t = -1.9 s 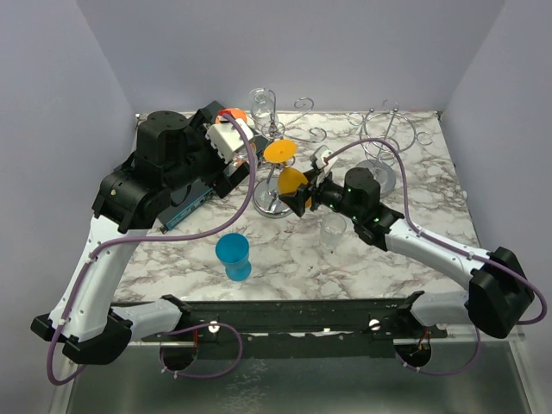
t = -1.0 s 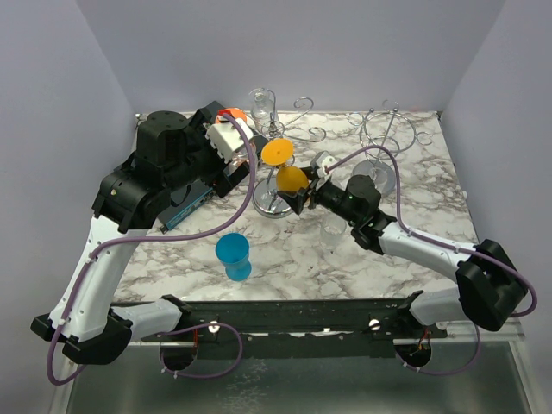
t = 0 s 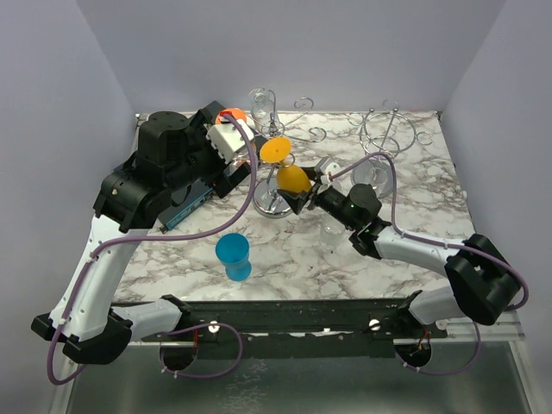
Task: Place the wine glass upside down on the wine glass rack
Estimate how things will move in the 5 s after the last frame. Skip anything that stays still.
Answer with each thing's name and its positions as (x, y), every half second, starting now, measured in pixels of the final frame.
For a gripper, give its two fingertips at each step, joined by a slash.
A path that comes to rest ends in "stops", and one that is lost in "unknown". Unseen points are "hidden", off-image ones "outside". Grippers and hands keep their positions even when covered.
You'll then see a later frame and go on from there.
robot's left gripper: (219, 138)/(244, 171) (219, 138)/(244, 172) (221, 139)/(245, 173) (221, 139)/(245, 173) (222, 139)/(245, 172) (230, 111)/(259, 142) (250, 107)/(280, 127) (256, 116)/(279, 131) (263, 114)/(278, 124) (266, 120)/(280, 129) (272, 121)/(277, 125)
robot's right gripper: (279, 187)/(296, 168) (279, 184)/(297, 163) (281, 188)/(298, 167) (285, 191)/(302, 171) (285, 195)/(307, 171) (303, 187)/(326, 162) (298, 110)/(327, 99) (315, 82)/(338, 79) (313, 89)/(328, 89) (306, 99)/(316, 99) (306, 100)/(311, 100)

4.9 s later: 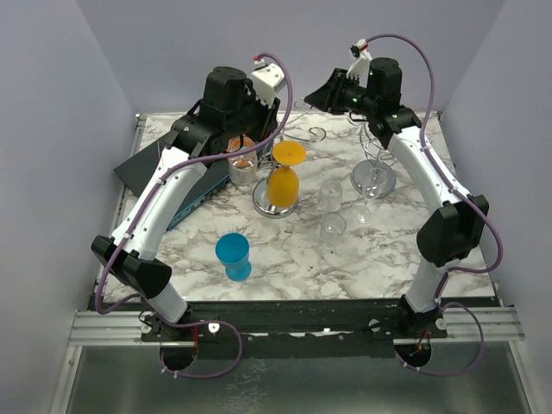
yellow wine glass: (285, 178) (285, 178) (285, 178) (285, 178) (285, 178) (285, 178) (281, 179) (275, 179) (265, 176) (255, 171) (252, 167)
orange wine glass: (235, 139) (235, 139) (235, 139) (235, 139) (235, 139) (235, 139) hidden hidden hidden (265, 119) (266, 118)
clear glass goblet: hidden hidden hidden hidden hidden hidden hidden hidden (291, 107) (301, 111) (304, 112)
clear glass goblet: (243, 162) (243, 162) (243, 162) (243, 162) (243, 162) (244, 163) (243, 159) (240, 151) (238, 141) hidden hidden
robot's right gripper: (306, 99)/(311, 100) (307, 102)/(311, 103) (312, 102)/(314, 103) (306, 97)/(310, 98) (305, 98)/(311, 99) (306, 102)/(308, 102) (315, 106)/(316, 106) (325, 114)/(326, 114) (329, 122)/(330, 123) (329, 130)/(330, 130) (316, 157)/(316, 157)

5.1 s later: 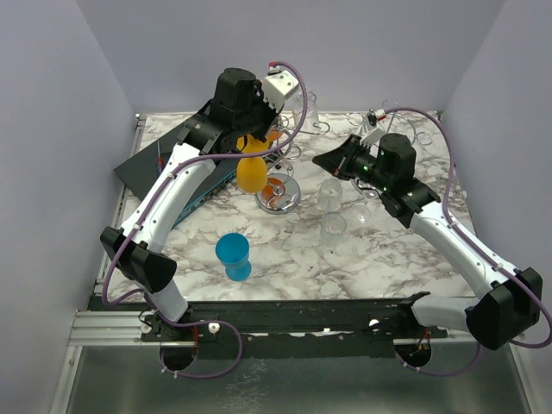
clear ribbed wine glass: (332, 231) (332, 231) (332, 231) (332, 231) (331, 231) (332, 233) (332, 215) (329, 182) (321, 158) (307, 146) (300, 144)
robot's left gripper: (272, 119)/(273, 120) (262, 106)/(278, 121) (253, 103)/(281, 129) (247, 115)/(274, 142) (247, 126)/(273, 153) (244, 133)/(270, 162) (242, 138)/(268, 167) (247, 138)/(272, 166) (259, 139)/(282, 166) (267, 139)/(288, 161) (279, 145)/(280, 146)
robot's right gripper: (315, 158)/(315, 158) (319, 160)/(331, 162) (327, 185)/(353, 185) (334, 220)/(351, 220) (337, 226)/(349, 227) (340, 230)/(346, 230) (346, 238)/(347, 238) (345, 197)/(347, 197) (329, 149)/(331, 148) (319, 140)/(321, 140) (311, 142)/(313, 141)

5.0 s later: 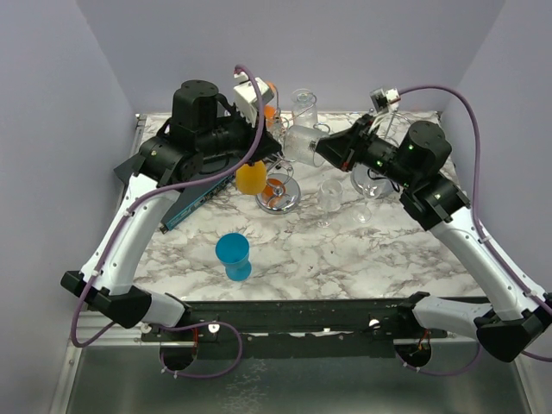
clear ribbed wine glass: (300, 144) (288, 168) (279, 186) (284, 184) (289, 182) (295, 179) (298, 176) (300, 169) (301, 167) (299, 164) (293, 160)
robot's left gripper: (279, 145)/(280, 146) (263, 151)/(264, 153) (262, 160)/(262, 163) (268, 156)/(268, 158) (281, 154)/(281, 156) (285, 139)/(286, 175) (253, 144)/(264, 186) (224, 124)/(244, 166) (221, 132)/(241, 173) (226, 132)/(244, 173) (228, 132)/(246, 173)
robot's right gripper: (311, 142)/(313, 141) (307, 184)/(324, 168) (298, 188)/(308, 167) (281, 195)/(288, 171) (277, 203)/(283, 180) (283, 207)/(291, 189) (286, 195)/(299, 178) (288, 185)/(302, 170) (290, 181)/(305, 167) (285, 180)/(298, 165) (281, 180)/(293, 165)

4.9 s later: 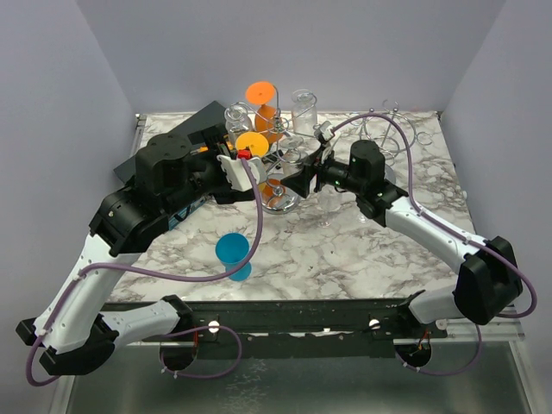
robot's left gripper: (228, 132)/(246, 173) (228, 132)/(246, 173) (227, 132)/(245, 173) (227, 132)/(245, 173) (228, 133)/(245, 173) (228, 133)/(245, 173) (228, 133)/(246, 173) (229, 133)/(246, 173) (230, 133)/(247, 173) (242, 133)/(260, 172) (250, 123)/(271, 161)
robot's right gripper: (281, 180)/(294, 165) (278, 181)/(290, 165) (276, 182)/(286, 166) (276, 181)/(286, 164) (276, 173)/(288, 154) (275, 178)/(286, 158) (276, 182)/(285, 161) (281, 186)/(290, 164) (284, 184)/(296, 165) (286, 189)/(303, 164) (303, 173)/(327, 150)

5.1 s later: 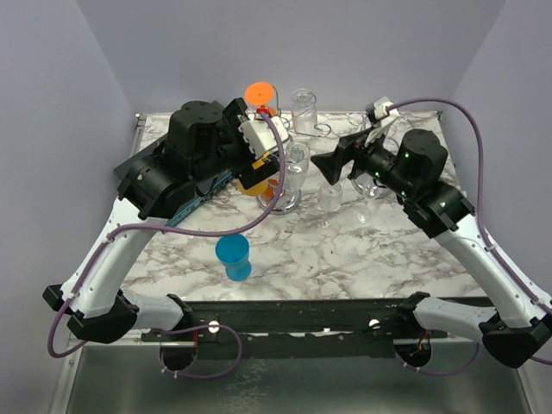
orange wine glass: (267, 117) (267, 117) (267, 117) (267, 117) (267, 117) (267, 117) (267, 117) (269, 117) (281, 118) stops
clear ribbed wine glass: (294, 166) (293, 166) (293, 166) (293, 166) (293, 166) (293, 167) (293, 168) (291, 170) (284, 172) stops
clear glass goblet: (304, 112) (304, 112) (304, 112) (304, 112) (304, 112) (304, 112) (304, 112) (306, 115) (314, 123) stops
clear glass goblet: hidden (239, 126) hidden hidden (239, 126) (239, 126) (239, 126) (239, 126) hidden hidden (249, 114)
robot's left gripper: (250, 125)/(271, 163) (235, 144)/(256, 181) (252, 118)/(277, 147) (269, 124)/(283, 138) (256, 110)/(268, 118) (263, 112)/(275, 120) (269, 106)/(280, 115) (273, 115)/(279, 120) (276, 117)/(281, 121) (273, 114)/(282, 124) (253, 99)/(277, 123)
robot's right gripper: (312, 157)/(338, 140) (319, 165)/(345, 155) (314, 115)/(335, 111) (320, 113)/(331, 111) (323, 124)/(330, 122) (322, 126)/(327, 125) (322, 125)/(326, 124) (325, 126)/(326, 126) (328, 138)/(329, 138) (330, 144)/(331, 144) (325, 135)/(343, 132)

